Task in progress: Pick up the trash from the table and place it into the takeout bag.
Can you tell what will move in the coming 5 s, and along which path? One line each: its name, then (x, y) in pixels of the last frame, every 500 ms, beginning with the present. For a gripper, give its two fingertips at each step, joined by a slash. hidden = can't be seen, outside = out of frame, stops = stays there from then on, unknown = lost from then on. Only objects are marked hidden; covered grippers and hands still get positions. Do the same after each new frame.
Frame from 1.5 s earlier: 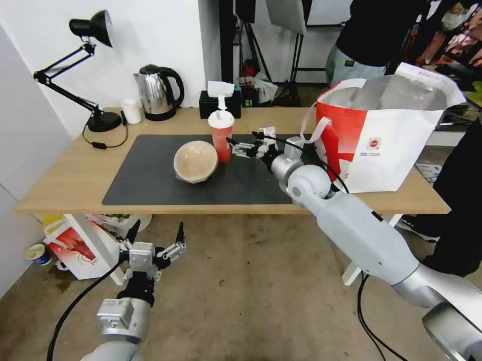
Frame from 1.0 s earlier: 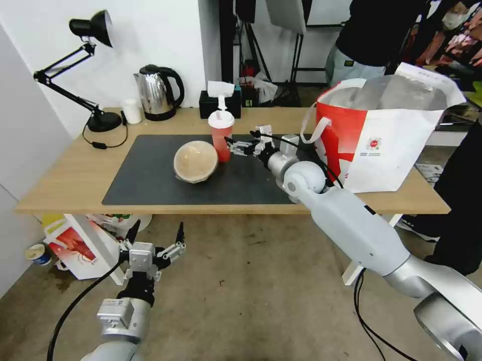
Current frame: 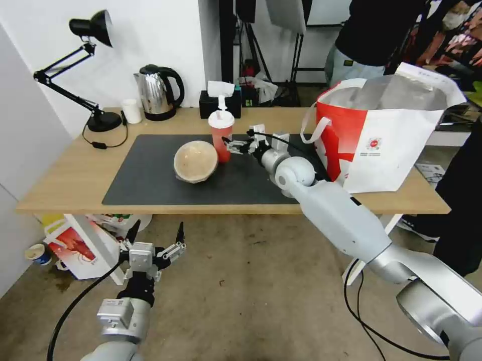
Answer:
red drink cup with white lid and straw: (222, 135) (222, 135) (222, 135) (222, 135) (222, 135) (222, 135) (221, 135) (221, 134) (229, 128) (245, 85) (279, 55)
robot's right gripper: (247, 133)/(223, 138) (245, 133)/(221, 138) (240, 135)/(216, 140) (235, 134)/(211, 140) (231, 133)/(207, 139) (231, 134)/(208, 140) (226, 137)/(209, 141) (223, 137)/(215, 138) (225, 131)/(223, 131) (238, 92)/(237, 93) (262, 42)/(260, 42)

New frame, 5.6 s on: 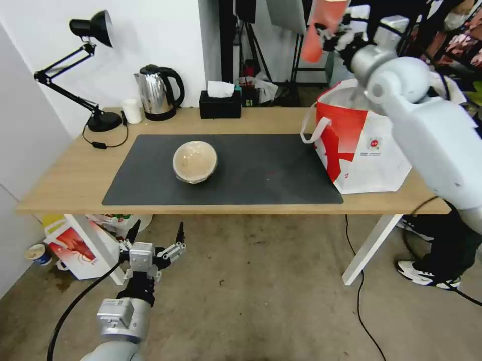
red drink cup with white lid and straw: (325, 23) (357, 33) (371, 47) (374, 62) (381, 74) (379, 99) (375, 106) (374, 112) stops
robot's right gripper: (318, 23)/(316, 24) (356, 39)/(353, 39) (366, 50)/(363, 51) (366, 68)/(364, 68) (375, 79)/(373, 79) (392, 90)/(374, 91) (402, 91)/(366, 93) (411, 87)/(372, 91) (417, 85)/(377, 90) (419, 46)/(377, 46) (396, 68)/(354, 71)

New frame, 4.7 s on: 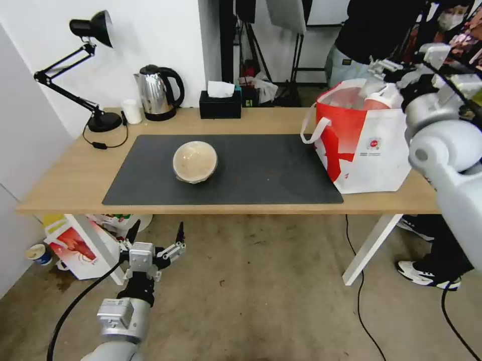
red drink cup with white lid and straw: (374, 113) (372, 115) (370, 120) (369, 124) stops
robot's right gripper: (416, 44)/(372, 46) (397, 70)/(353, 73) (398, 72)/(351, 75) (358, 115)/(314, 119) (347, 147)/(304, 152) (350, 169)/(307, 173) (347, 195)/(304, 199) (342, 205)/(299, 209) (346, 212)/(304, 215) (354, 217)/(311, 216) (355, 220)/(312, 220)

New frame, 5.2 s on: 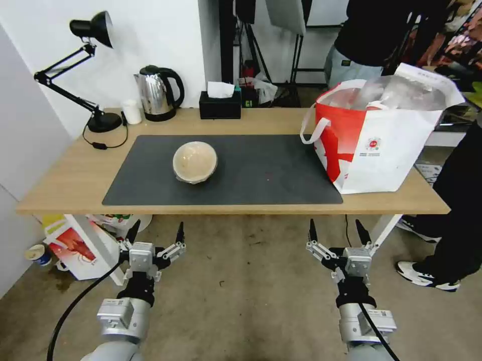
robot's left gripper: (141, 222)/(181, 224) (141, 222)/(181, 224) (141, 222)/(181, 224) (141, 222)/(181, 224) (120, 234)/(161, 225) (120, 225)/(158, 211) (124, 220)/(159, 204) (136, 210)/(163, 191) (142, 202)/(164, 182) (145, 181)/(158, 158) (148, 173)/(159, 148)

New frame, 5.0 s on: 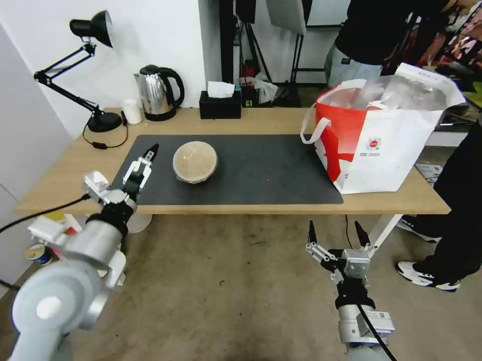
robot's left gripper: (148, 173)/(159, 148) (152, 159)/(160, 131) (122, 176)/(142, 150) (129, 179)/(149, 154) (138, 179)/(157, 154) (146, 180)/(163, 155) (152, 179)/(169, 155) (163, 178)/(180, 154) (172, 178)/(188, 155) (179, 177)/(195, 155) (179, 179)/(195, 157)

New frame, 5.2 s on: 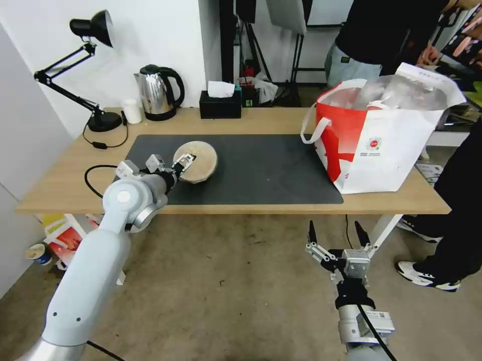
beige disposable bowl: (195, 162) (197, 161) (205, 161) (204, 159) (207, 141) (221, 105) (243, 72) (260, 61) (287, 44) (315, 32) (346, 40)
robot's left gripper: (180, 180)/(196, 157) (185, 176)/(194, 164) (189, 171)/(189, 171) (187, 171)/(187, 171) (188, 158)/(188, 158) (204, 115)/(204, 115) (221, 85)/(221, 85) (236, 74)/(236, 74) (258, 52)/(258, 52) (288, 43)/(288, 43) (317, 51)/(317, 51)

